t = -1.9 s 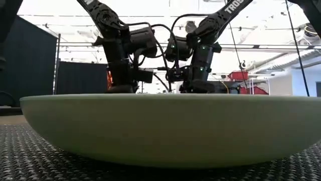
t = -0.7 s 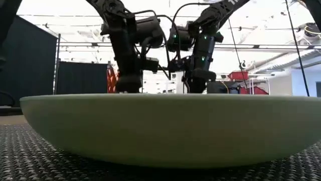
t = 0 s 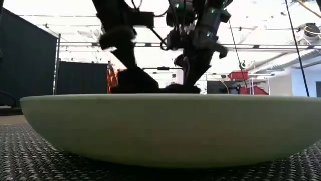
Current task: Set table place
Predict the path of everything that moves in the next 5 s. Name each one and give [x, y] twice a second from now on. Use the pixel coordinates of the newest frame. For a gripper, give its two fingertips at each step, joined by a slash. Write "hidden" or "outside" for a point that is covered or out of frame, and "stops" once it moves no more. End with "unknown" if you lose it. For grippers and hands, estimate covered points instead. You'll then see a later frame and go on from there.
black cloth napkin: [152, 94] [126, 83] [93, 87] [56, 87] [36, 90] [33, 93] [32, 100] [30, 111] [29, 111] stops
left gripper: [133, 72]/[136, 71] [97, 58]/[102, 56] [75, 59]/[81, 57] [32, 58]/[40, 57] outside outside outside [67, 66]/[71, 63] [70, 83]/[76, 80] [73, 100]/[80, 96] [75, 117]/[84, 113]
right gripper: [189, 88]/[186, 87] [169, 57]/[166, 56] [162, 64]/[160, 62] [169, 73]/[166, 71] [176, 78]/[173, 76] [180, 73]/[177, 72] [186, 69]/[183, 67] [190, 67]/[188, 66] [191, 68]/[189, 67] [193, 68]/[191, 67] [195, 69]/[193, 68]

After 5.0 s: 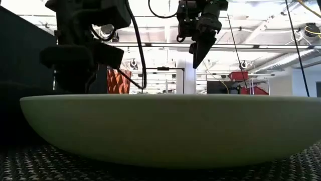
black cloth napkin: [28, 113] [26, 115] [25, 116] [24, 113] [23, 113] [23, 114] [23, 115] [23, 115] stops
pale green plate: [177, 127] [159, 126] [147, 125] [147, 125] [147, 125] [147, 125] [147, 125] [147, 125] [147, 125] [147, 125] [144, 125]
left gripper: [75, 117]/[84, 113] [72, 118]/[79, 115] [72, 108]/[77, 106] [56, 101]/[61, 99] [53, 101]/[59, 99] [59, 96]/[65, 93] [71, 86]/[76, 84] [82, 76]/[87, 74] [53, 88]/[60, 85] [14, 106]/[25, 101] [4, 83]/[16, 78]
right gripper: [195, 69]/[193, 68] [195, 69]/[193, 68] [195, 69]/[193, 67] [195, 69]/[193, 67] [196, 69]/[194, 68] [197, 70]/[195, 69] [198, 70]/[196, 69] [199, 70]/[197, 69] [203, 68]/[201, 67] [207, 65]/[205, 64] [214, 58]/[212, 57]

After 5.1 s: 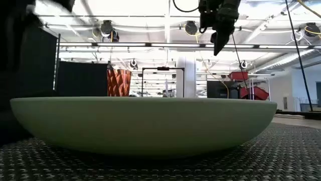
orange textured cup: [119, 89] [119, 89] [119, 89] [119, 89] [119, 89] [119, 89] [116, 89] [112, 89] [107, 88] stops
left gripper: [4, 75]/[16, 69] outside [123, 45]/[128, 43] [147, 67]/[152, 64] [147, 71]/[152, 69] [136, 82]/[141, 80] [130, 93]/[136, 92] [127, 105]/[135, 103] [132, 103]/[138, 101] [137, 101]/[142, 100] [133, 106]/[139, 104]
right gripper: [216, 56]/[214, 55] [215, 57]/[213, 55] [186, 53]/[184, 47] [180, 68]/[177, 62] [187, 73]/[183, 68] stops

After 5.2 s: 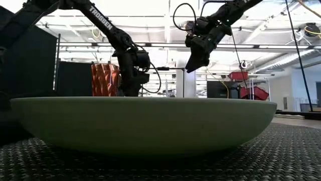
silver fork: hidden hidden hidden hidden [152, 89] [142, 44] [115, 5] [90, 1] hidden hidden [46, 25]
left gripper: [130, 108]/[137, 107] [128, 115]/[134, 114] [130, 115]/[133, 115] [135, 104]/[137, 103] [141, 90]/[143, 89] [128, 48]/[130, 46] [96, 9]/[99, 6] outside outside outside [14, 8]/[18, 2]
right gripper: [188, 73]/[185, 69] [188, 73]/[185, 69] [188, 73]/[185, 69] [188, 73]/[185, 69] [188, 73]/[185, 69] [190, 74]/[186, 69] [186, 73]/[182, 68] [204, 56]/[202, 47] [225, 48]/[225, 38] [216, 42]/[215, 31] [217, 40]/[217, 29]

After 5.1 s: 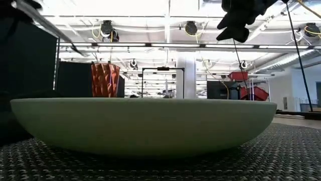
silver fork: [46, 25] [44, 44] [39, 70] [35, 83] [29, 95] [23, 114] [23, 114] [23, 114] [23, 114] [23, 115] [24, 116]
left gripper: [14, 8]/[18, 2] [7, 32]/[11, 26] outside outside outside outside outside outside [28, 101]/[46, 96] [29, 109]/[43, 105] [31, 118]/[40, 115]
right gripper: [217, 39]/[217, 28] [220, 42]/[221, 30] [219, 41]/[220, 29] [219, 41]/[220, 28] [220, 41]/[220, 28] [221, 41]/[221, 28] [218, 36]/[220, 22] stops

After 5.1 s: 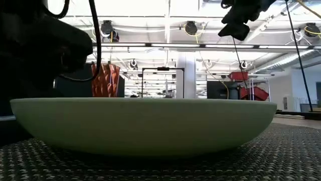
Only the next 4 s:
silver fork: [24, 117] [43, 88] [29, 85] [27, 90] [27, 103] [26, 112] stops
left gripper: [31, 120]/[39, 117] [46, 94]/[53, 91] [24, 90]/[31, 87] [23, 95]/[30, 93] [27, 107]/[33, 105] [26, 114]/[41, 110] [27, 107]/[48, 103] [75, 51]/[89, 48] [110, 12]/[118, 9]
right gripper: [218, 35]/[221, 22] [218, 35]/[221, 22] [219, 36]/[224, 23] [221, 37]/[226, 25] [222, 38]/[227, 25] [222, 38]/[227, 25] [222, 38]/[227, 25] [213, 28]/[217, 15] [206, 21]/[210, 7]

